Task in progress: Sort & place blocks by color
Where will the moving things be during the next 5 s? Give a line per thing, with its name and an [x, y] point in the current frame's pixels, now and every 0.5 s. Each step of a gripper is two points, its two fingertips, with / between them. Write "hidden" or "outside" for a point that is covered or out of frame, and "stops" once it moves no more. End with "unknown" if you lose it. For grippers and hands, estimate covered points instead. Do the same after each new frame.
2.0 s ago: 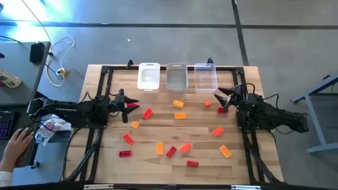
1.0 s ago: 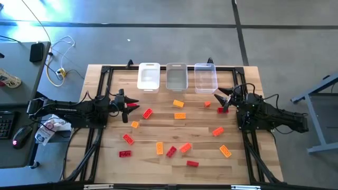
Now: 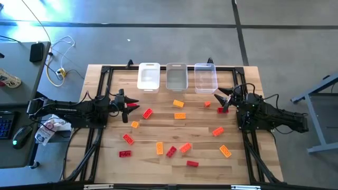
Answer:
robot's left gripper: [139, 102]/[140, 106] [139, 102]/[140, 106] [139, 102]/[140, 106] [139, 102]/[140, 106] [139, 102]/[140, 106] [139, 100]/[140, 105] [137, 92]/[139, 99] [134, 88]/[136, 95] [131, 92]/[132, 99] [131, 98]/[130, 105] [131, 101]/[130, 107]

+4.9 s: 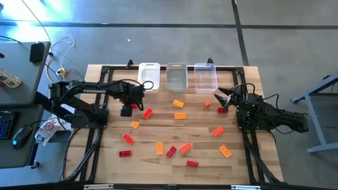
red brick: [132, 105] hidden hidden hidden hidden [151, 66] hidden hidden [152, 75] stops
robot's left gripper: [131, 101]/[130, 107] [131, 102]/[130, 108] [132, 104]/[132, 108] [136, 105]/[136, 106] [148, 84]/[148, 86] [151, 66]/[151, 68] [149, 69]/[150, 71] [150, 70]/[151, 74] [146, 65]/[149, 70] [144, 75]/[147, 81] [147, 83]/[149, 89]
robot's right gripper: [214, 94]/[218, 89] [214, 94]/[218, 89] [214, 94]/[218, 89] [214, 94]/[218, 89] [214, 94]/[218, 89] [214, 94]/[218, 89] [214, 94]/[218, 89] [214, 96]/[216, 91] [214, 94]/[217, 90] [215, 98]/[215, 92] [219, 101]/[217, 94]

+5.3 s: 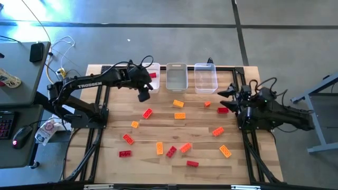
orange brick: [185, 147] [185, 147] [185, 147] [185, 147] [185, 147] [185, 147] [185, 147] [186, 141] [188, 125] [189, 109] [192, 96]
robot's right gripper: [219, 102]/[217, 94] [207, 114]/[204, 106] [202, 130]/[198, 121] [197, 140]/[192, 132] [193, 145]/[188, 137] [191, 149]/[186, 141] [189, 152]/[184, 144] [187, 153]/[182, 146] [185, 150]/[183, 146] [185, 125]/[184, 121] [194, 84]/[196, 81]

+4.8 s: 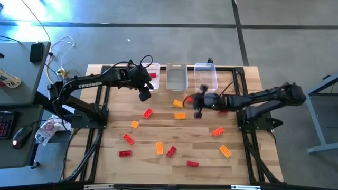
orange brick: [190, 99] [195, 91] [200, 82] [204, 74] [202, 80] stops
robot's left gripper: [147, 83]/[149, 88] [148, 85]/[150, 90] [153, 91]/[154, 97] [155, 100]/[155, 106] [156, 112]/[154, 119] [159, 117]/[156, 123] [162, 131]/[157, 135] [162, 141]/[156, 144] [162, 146]/[156, 148] stops
robot's right gripper: [187, 100]/[188, 96] [203, 70]/[206, 67] [204, 70]/[207, 68] [201, 76]/[204, 75] [201, 77]/[206, 74] [200, 73]/[205, 70] [197, 76]/[201, 72] [195, 78]/[200, 75] stops

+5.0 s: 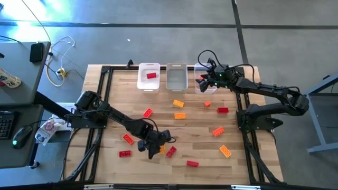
yellow brick: [161, 148] [162, 148] [162, 147] [164, 143] [171, 120] [174, 91] [173, 76] [174, 75] [174, 76] [178, 81] [179, 81]
robot's left gripper: [163, 145]/[157, 147] [164, 146]/[158, 148] [163, 145]/[159, 147] [164, 141]/[162, 142] [171, 117]/[170, 119] [174, 86]/[174, 88] [171, 73]/[172, 75] [174, 76]/[175, 78] [174, 76]/[175, 79] [173, 75]/[175, 80] [170, 78]/[172, 83]
robot's right gripper: [196, 80]/[200, 76] [196, 80]/[200, 76] [196, 80]/[201, 77] [196, 81]/[200, 77] [194, 87]/[197, 82] [193, 93]/[195, 88] [194, 103]/[197, 98] [199, 114]/[201, 109] [204, 125]/[204, 118] [207, 130]/[206, 123] [210, 134]/[207, 127]

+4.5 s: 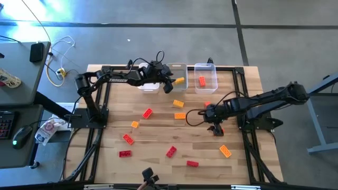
robot's left gripper: [173, 75]/[175, 80] [170, 78]/[172, 83] [172, 82]/[174, 87] [172, 82]/[173, 87] [172, 82]/[173, 88] [171, 82]/[173, 88] [170, 84]/[172, 89] [166, 87]/[168, 92] [164, 93]/[165, 99] [162, 101]/[163, 107] [162, 104]/[163, 110]
robot's right gripper: [207, 130]/[206, 123] [210, 134]/[207, 127] [212, 138]/[209, 130] [213, 138]/[210, 131] [217, 133]/[214, 125] [219, 136]/[216, 128] [221, 136]/[218, 130] [213, 133]/[212, 129] [198, 108]/[199, 104] [198, 81]/[200, 77] [202, 80]/[204, 77]

